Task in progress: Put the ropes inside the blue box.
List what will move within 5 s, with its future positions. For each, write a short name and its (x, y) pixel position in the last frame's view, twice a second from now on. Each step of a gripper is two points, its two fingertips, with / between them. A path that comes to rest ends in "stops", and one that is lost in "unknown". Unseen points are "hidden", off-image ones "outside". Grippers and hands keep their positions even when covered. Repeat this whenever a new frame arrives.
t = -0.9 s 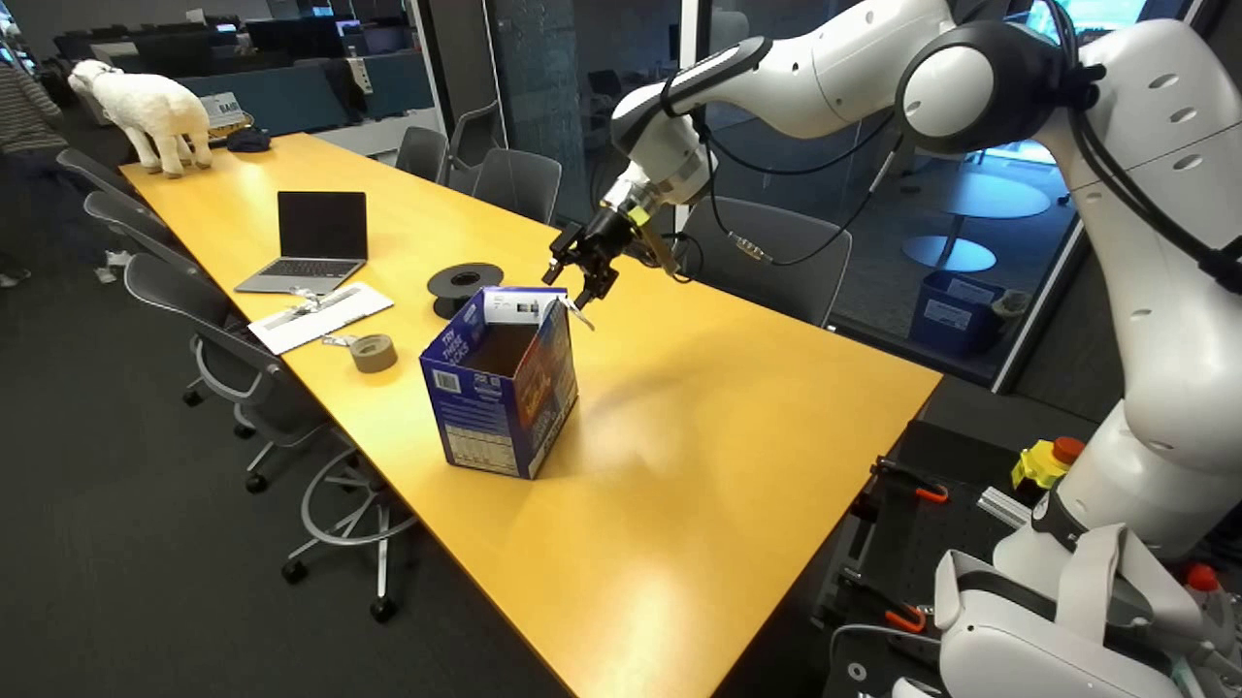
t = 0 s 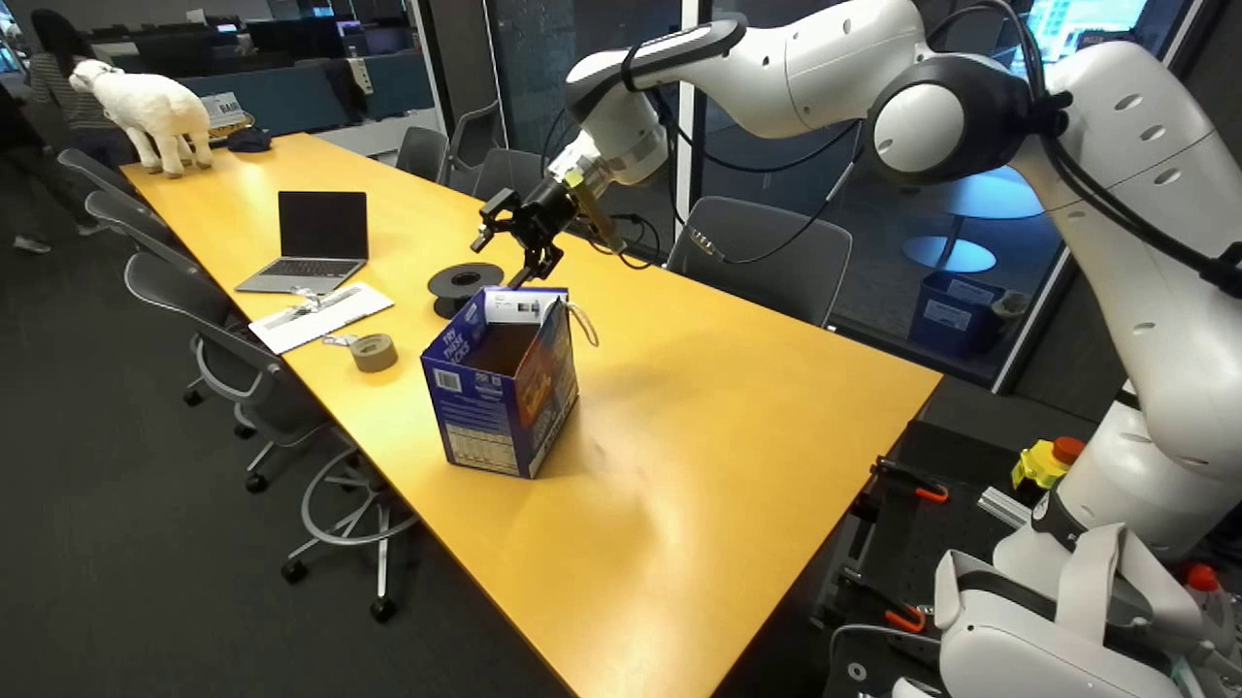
white rope: (565, 320) (565, 320) (565, 320) (564, 322) (562, 322) (557, 318) (547, 318) (542, 307) (538, 294) (508, 294) (485, 314)
gripper: (513, 289)/(479, 256) (552, 300)/(513, 290) (595, 292)/(561, 299) (597, 319)/(565, 325) (592, 338)/(557, 334) (585, 332)/(554, 317) (564, 333)/(552, 326) (550, 320)/(549, 319) (533, 269)/(531, 268) (476, 234)/(475, 233) (440, 279)/(427, 270)

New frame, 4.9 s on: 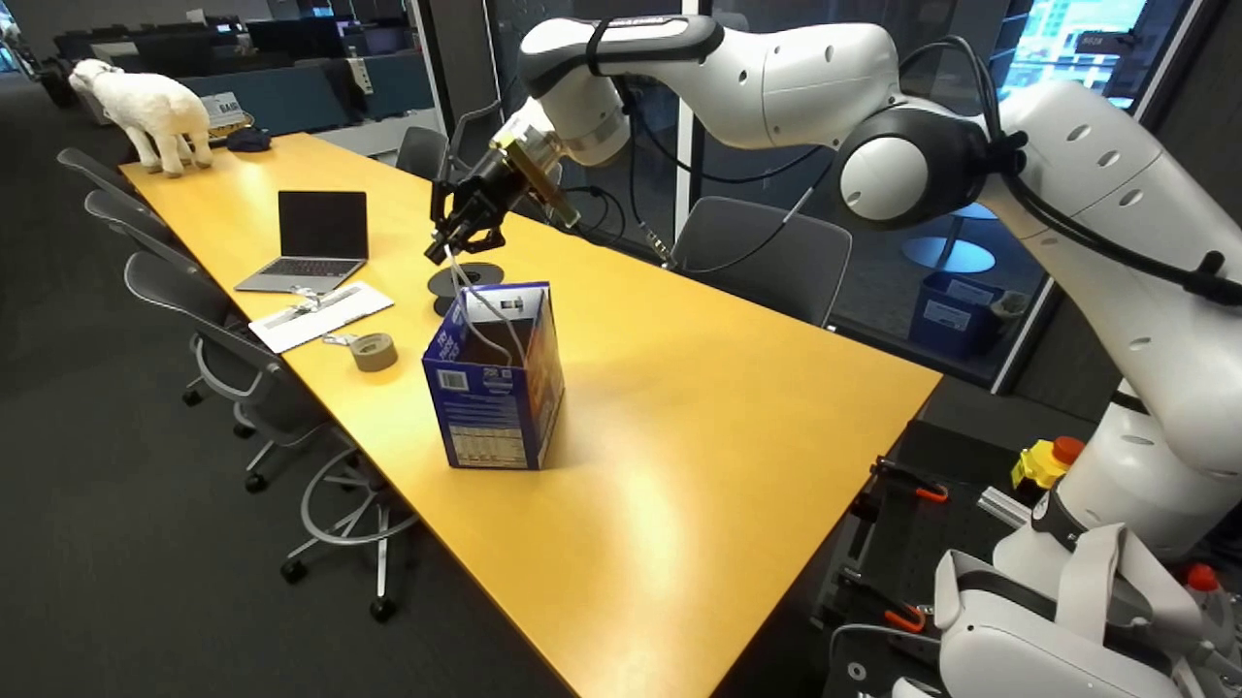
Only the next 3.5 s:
gripper: (438, 265)/(432, 261) (474, 309)/(440, 292) (549, 333)/(506, 332) (639, 259)/(613, 272) (688, 214)/(669, 233) (734, 217)/(712, 237) (790, 220)/(766, 242) (866, 266)/(846, 289)

